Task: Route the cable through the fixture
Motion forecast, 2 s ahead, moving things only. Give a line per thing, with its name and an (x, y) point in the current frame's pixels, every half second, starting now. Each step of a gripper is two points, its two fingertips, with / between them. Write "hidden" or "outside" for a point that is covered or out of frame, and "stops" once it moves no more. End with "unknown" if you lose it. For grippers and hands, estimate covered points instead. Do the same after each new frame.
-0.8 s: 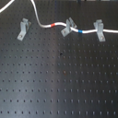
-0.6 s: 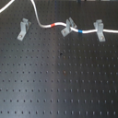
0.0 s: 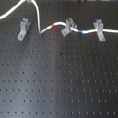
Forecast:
white cable with colored tape: (47, 28) (49, 28) (51, 26) (54, 25) (56, 24)
robot gripper: (29, 3)/(28, 1) (28, 15)/(28, 13) (24, 19)/(24, 17) (19, 24)/(19, 21) (16, 26)/(17, 24)

